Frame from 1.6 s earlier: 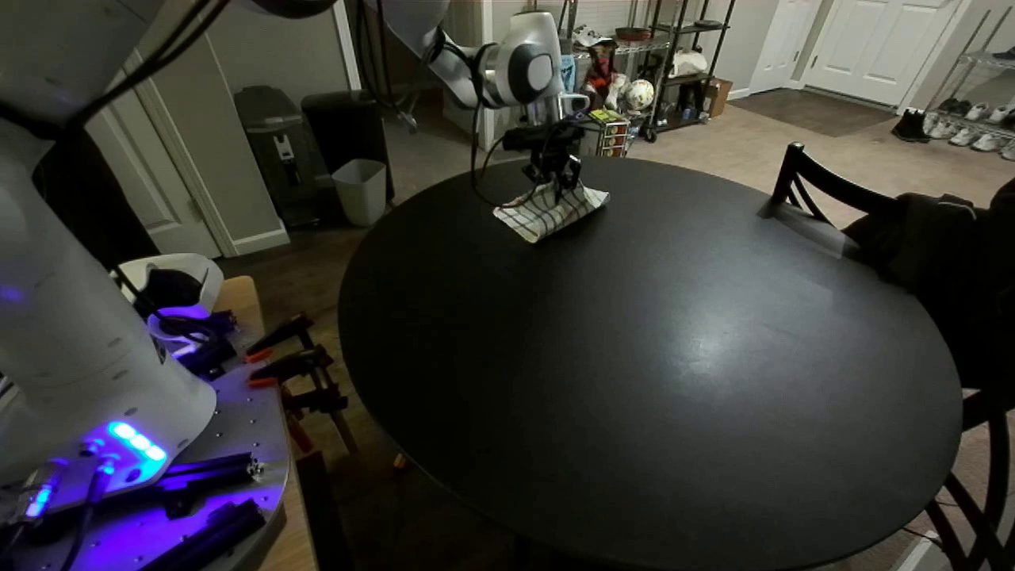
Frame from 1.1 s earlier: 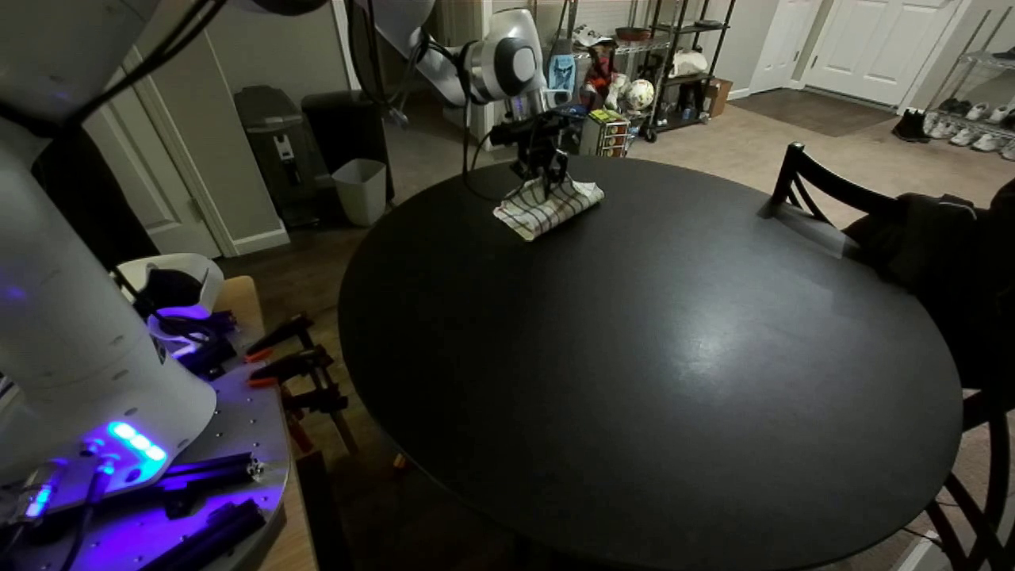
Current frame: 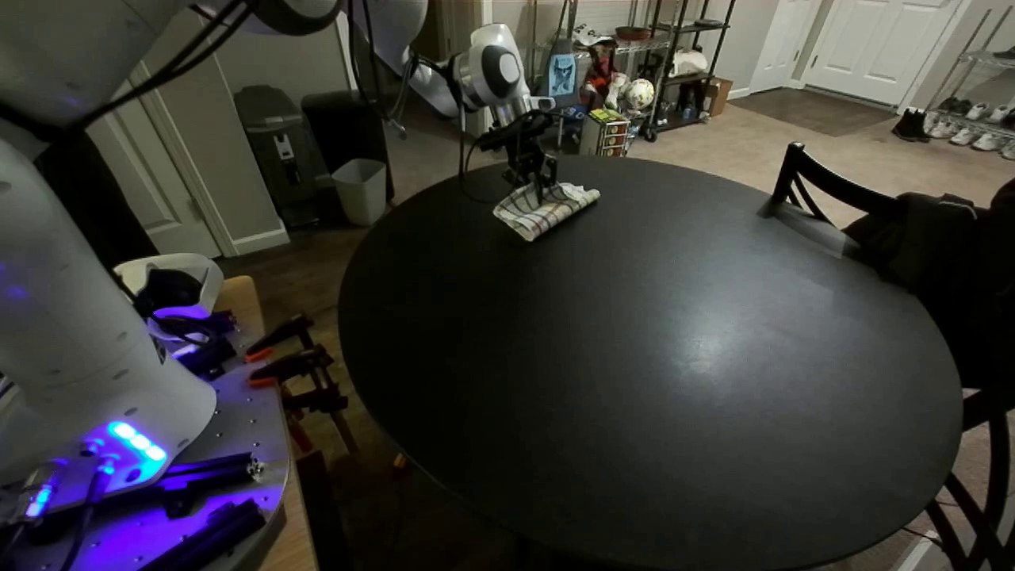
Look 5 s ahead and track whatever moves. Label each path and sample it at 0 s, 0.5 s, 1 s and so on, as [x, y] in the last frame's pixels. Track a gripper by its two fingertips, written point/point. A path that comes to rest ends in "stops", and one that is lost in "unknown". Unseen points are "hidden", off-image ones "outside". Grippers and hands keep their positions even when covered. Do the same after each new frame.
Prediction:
gripper: [542, 204]/[540, 205] [547, 189]/[545, 190] [559, 190]/[557, 191] [547, 208]/[545, 209] [542, 207]/[540, 208] [539, 198]/[537, 199] [539, 195]/[537, 196] [533, 197]/[531, 198] [528, 196]/[526, 197] [532, 188]/[527, 190] [540, 186]/[518, 195]

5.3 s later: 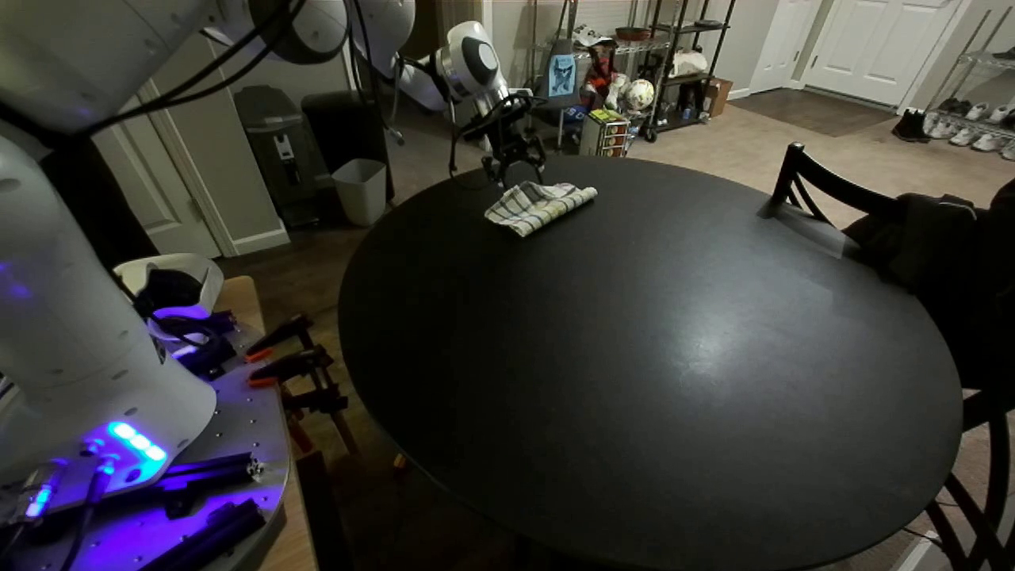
gripper: [542, 183]/[513, 194] [543, 183]/[513, 194] [543, 182]/[512, 194] [534, 175]/[502, 188] [530, 171]/[497, 184] [529, 173]/[497, 186] [524, 170]/[492, 183] [530, 140]/[500, 160] [563, 156]/[532, 175] [572, 206]/[539, 218] [571, 206]/[538, 217]

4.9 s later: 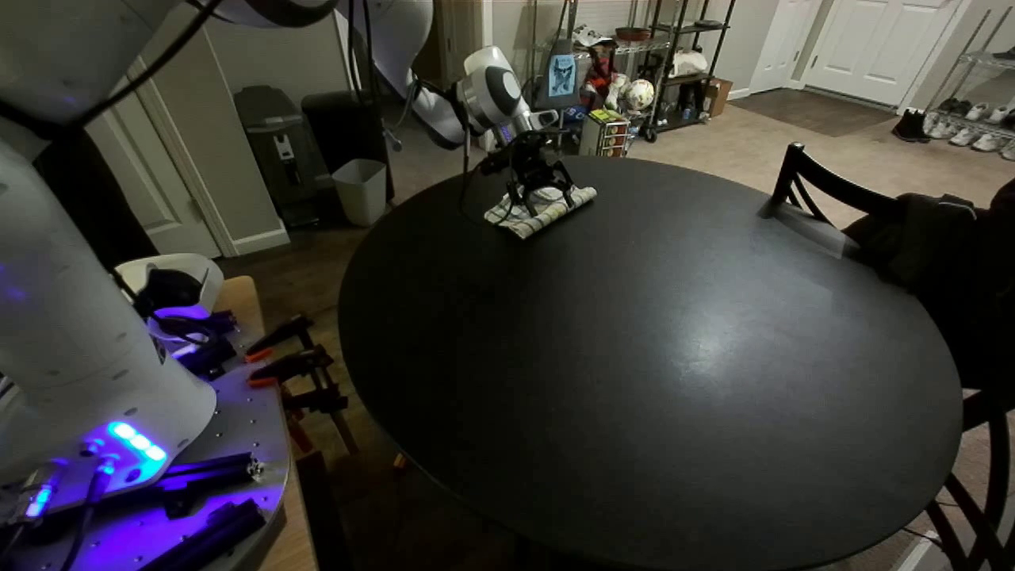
gripper: [571, 206]/[538, 217] [571, 206]/[538, 218] [570, 203]/[537, 215] [558, 170]/[526, 185] [558, 170]/[527, 185] [558, 170]/[526, 185] [555, 168]/[524, 183] [555, 172]/[524, 186] [560, 164]/[529, 178] stops

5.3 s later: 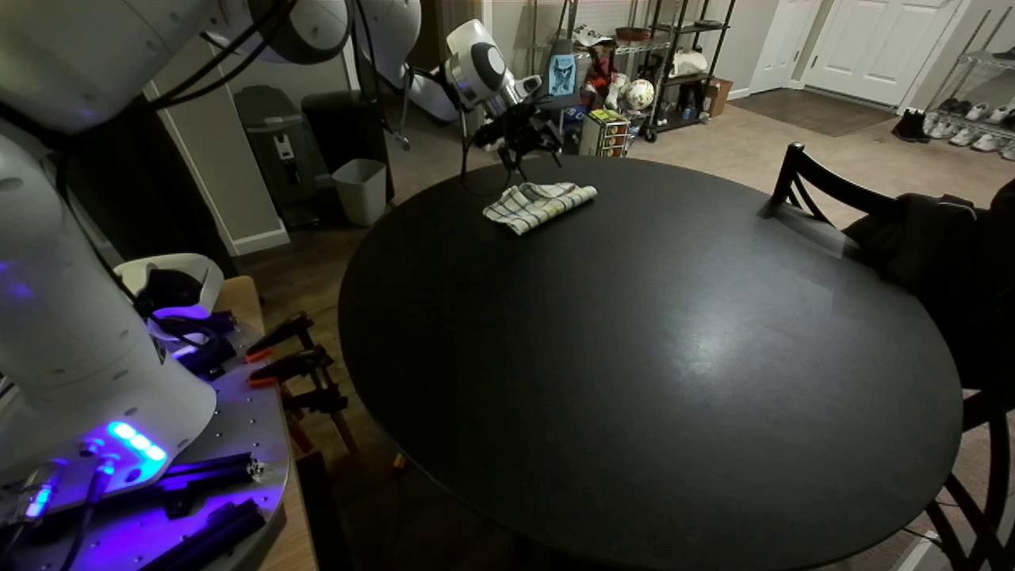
gripper: [561, 166]/[531, 179] [559, 161]/[529, 175] [559, 161]/[529, 175] [555, 158]/[526, 173] [547, 148]/[519, 165] [546, 149]/[518, 166] [548, 150]/[520, 167] [558, 154]/[530, 170] [556, 165]/[527, 180] [545, 160]/[515, 175] [542, 152]/[512, 171]

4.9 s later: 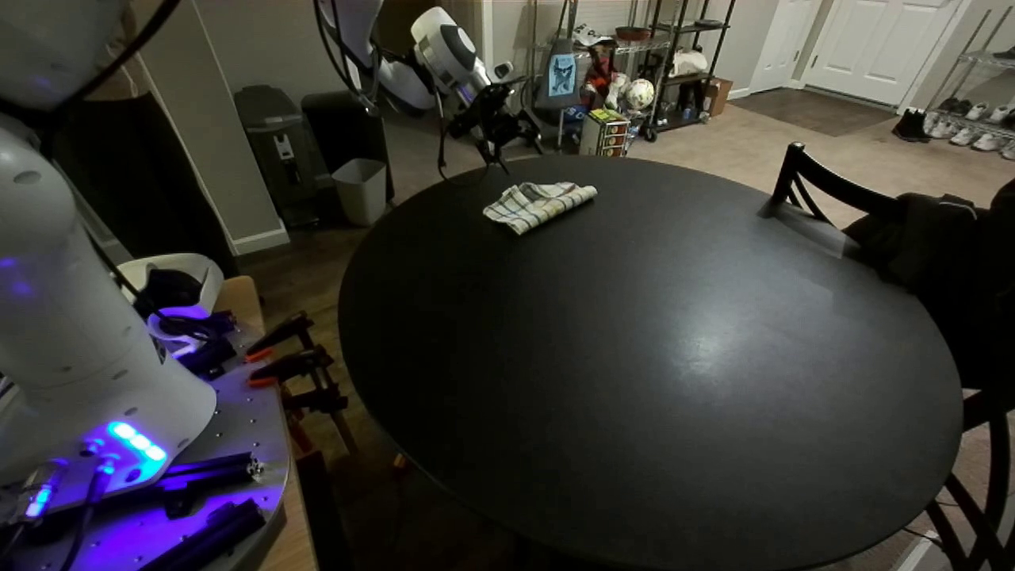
gripper: [542, 153]/[512, 171] [542, 154]/[513, 173] [546, 165]/[516, 183] [546, 163]/[516, 180] [555, 155]/[525, 175] [558, 172]/[528, 190] [559, 174]/[529, 192] [562, 164]/[532, 182] [561, 165]/[531, 183] [557, 160]/[528, 180] [556, 154]/[528, 176]

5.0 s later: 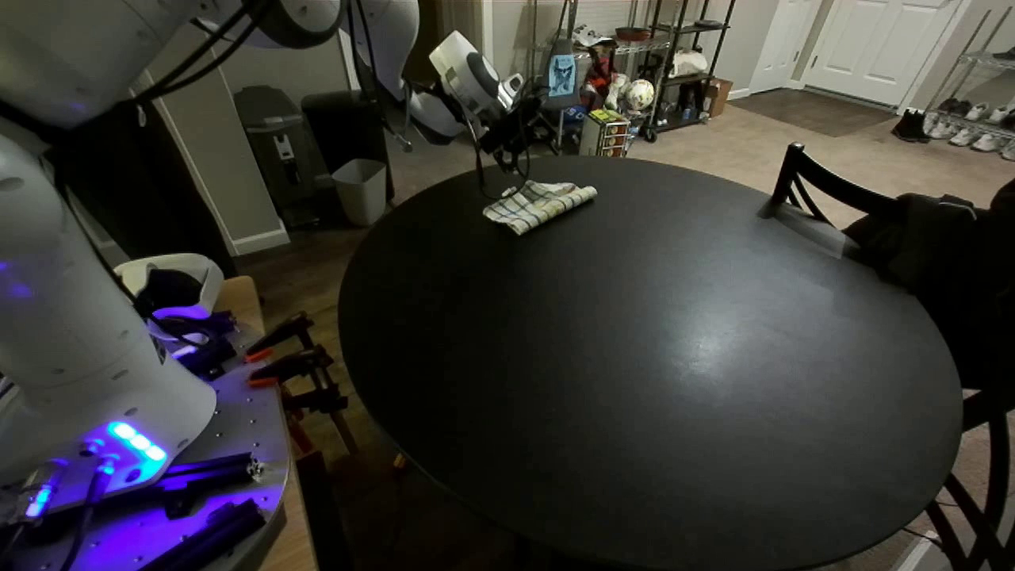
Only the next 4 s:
gripper: [556, 154]/[528, 176] [556, 155]/[528, 177] [554, 154]/[526, 175] [566, 155]/[537, 176] [560, 174]/[531, 193] [556, 174]/[527, 193] [554, 176]/[525, 194] [557, 169]/[528, 188] [563, 162]/[534, 181]

